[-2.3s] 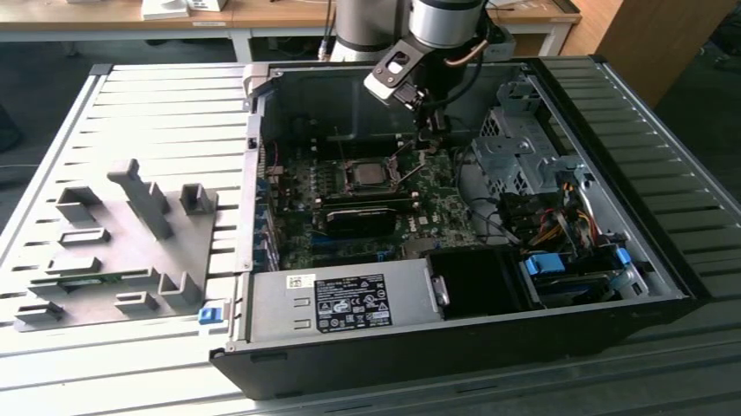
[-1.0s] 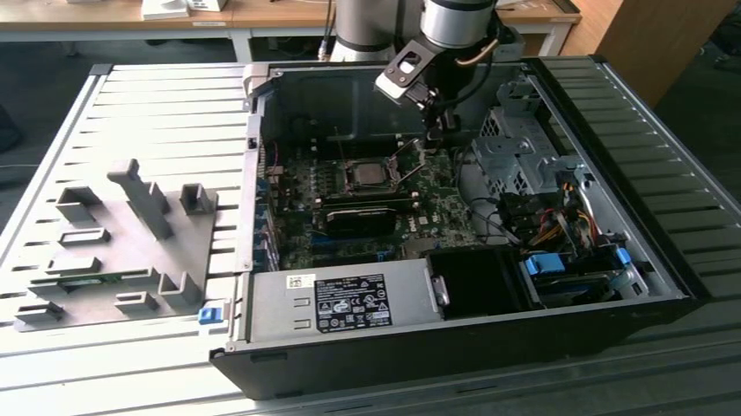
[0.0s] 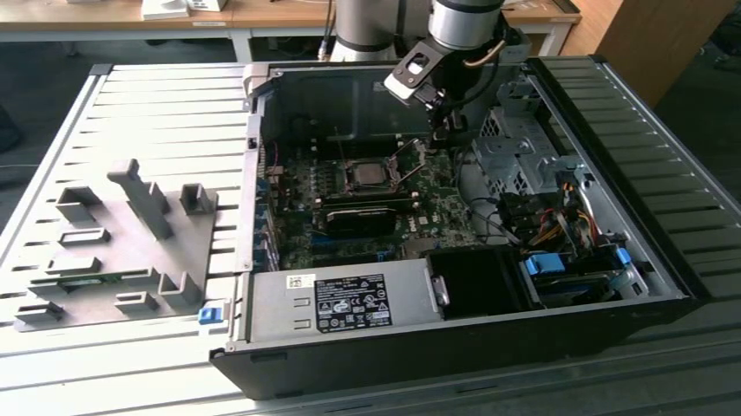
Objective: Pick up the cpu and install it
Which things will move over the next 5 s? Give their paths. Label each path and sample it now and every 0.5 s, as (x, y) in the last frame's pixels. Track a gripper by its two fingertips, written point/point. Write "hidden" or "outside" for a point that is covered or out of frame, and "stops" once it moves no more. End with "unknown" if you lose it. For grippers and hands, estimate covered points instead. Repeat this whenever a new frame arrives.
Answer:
gripper: (436, 150)/(436, 150) (436, 153)/(436, 153) (436, 156)/(436, 156) (433, 156)/(433, 156) (430, 156)/(429, 156) (426, 157)/(426, 156) (424, 157)/(424, 156) (420, 157)/(420, 157) (415, 157)/(415, 157) (412, 158)/(411, 158) (409, 158)/(409, 158)

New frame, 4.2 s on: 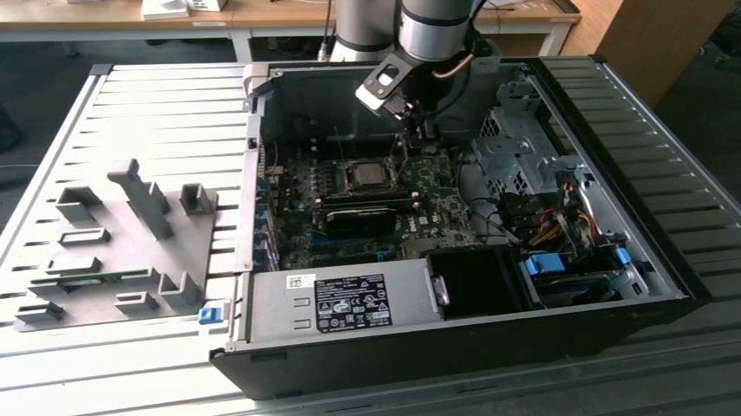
metal CPU socket retention plate: (397, 159) (395, 159) (393, 159) (392, 159) (387, 160) (382, 161) (377, 164) (374, 168) (372, 171) stops
gripper: (414, 158)/(414, 157) (411, 158)/(410, 158) (408, 159)/(408, 158) (405, 160)/(405, 159) (399, 162)/(399, 162) (386, 165)/(386, 165) (380, 167)/(380, 166) (372, 169)/(372, 169) (365, 172)/(365, 172) stops

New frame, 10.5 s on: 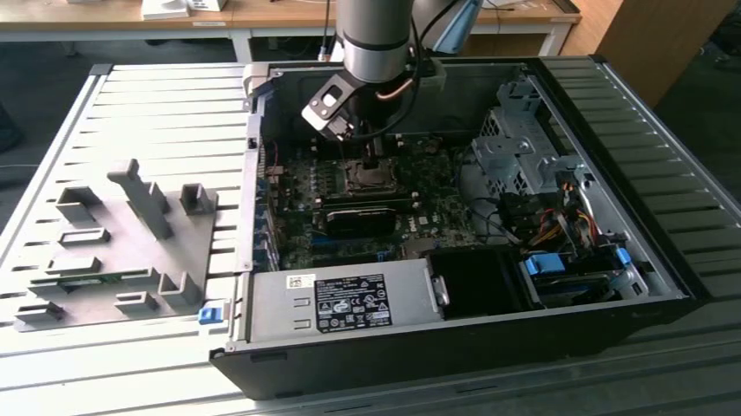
gripper: (372, 171)/(372, 171) (372, 171)/(372, 170) (372, 170)/(372, 170) (372, 170)/(372, 169) (373, 168)/(373, 168) (373, 166)/(373, 166) (373, 162)/(373, 162) (373, 154)/(373, 154) (373, 144)/(373, 143) stops

